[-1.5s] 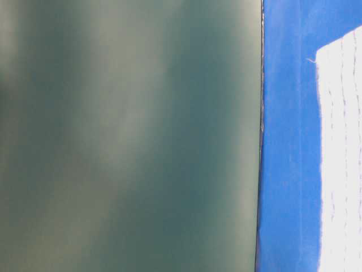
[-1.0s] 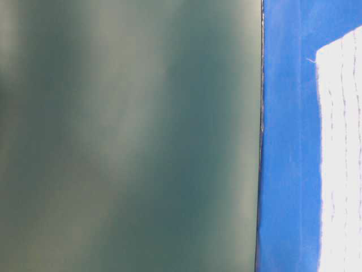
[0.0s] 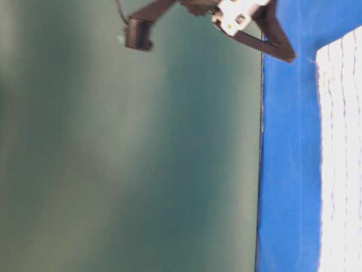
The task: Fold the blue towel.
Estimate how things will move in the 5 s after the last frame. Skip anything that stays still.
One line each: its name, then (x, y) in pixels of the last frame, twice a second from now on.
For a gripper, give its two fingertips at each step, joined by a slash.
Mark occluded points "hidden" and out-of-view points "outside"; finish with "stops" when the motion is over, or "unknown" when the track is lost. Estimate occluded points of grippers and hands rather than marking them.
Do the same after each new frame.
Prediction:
white towel with blue stripes: (342, 151) (342, 152) (341, 154) (338, 151) (334, 145) (336, 150) (354, 162) hidden hidden hidden hidden
right gripper: (291, 61)/(294, 57) (304, 66)/(307, 62) (316, 71)/(319, 68) (311, 73)/(314, 69) (294, 72)/(296, 69) (309, 64)/(312, 60) (360, 39)/(361, 35) outside outside outside (361, 44)/(346, 46)

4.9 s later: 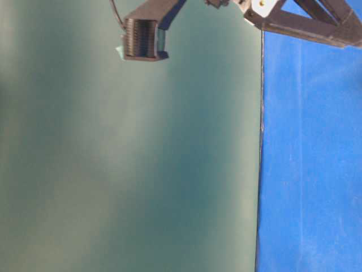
white towel with blue stripes: hidden hidden hidden (325, 135) (310, 136) (293, 149) (283, 173) (293, 110) (303, 46) (311, 92) (318, 124)
right gripper: (361, 44)/(346, 46) outside outside (284, 31)/(288, 26) (249, 41)/(253, 37) (210, 67)/(213, 63) (186, 98)/(188, 95) (195, 97)/(197, 94) (204, 95)/(206, 92) (213, 119)/(215, 116) (218, 135)/(220, 132)
left gripper: outside outside outside outside outside outside (253, 238)/(259, 243) (276, 120)/(282, 124) (300, 1)/(305, 4) (335, 91)/(340, 95) (349, 156)/(361, 167)

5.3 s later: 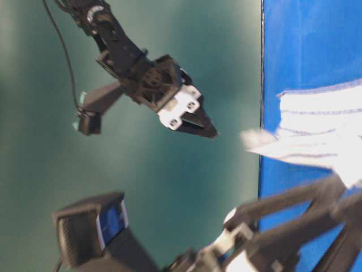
white towel with blue stripes: (322, 129) (323, 137) (323, 144) (324, 147) (324, 147) (324, 147) (322, 147) (320, 146) (317, 145) (328, 146) (343, 148)
right gripper: (214, 137)/(217, 134) (187, 104)/(190, 101) (160, 71)/(163, 68) (181, 72)/(184, 69) (235, 94)/(237, 91) (279, 105)/(281, 100) (285, 108)/(287, 103) (279, 108)/(281, 104) (273, 108)/(275, 105) (301, 99)/(304, 95) (341, 86)/(345, 82)
left gripper: (339, 177)/(361, 196) outside outside outside (235, 192)/(240, 195) (279, 163)/(283, 166) (287, 159)/(291, 162) (284, 162)/(288, 165) (280, 166)/(284, 169) (312, 181)/(315, 185) (356, 201)/(359, 205)

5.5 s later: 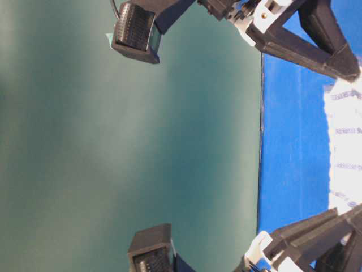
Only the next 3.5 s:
right gripper: (355, 80)/(358, 76) (361, 65)/(359, 69) (276, 44)/(270, 62) outside outside outside outside outside
left gripper: (336, 210)/(361, 207) (355, 214)/(361, 244) (267, 247)/(271, 266) outside outside outside outside outside

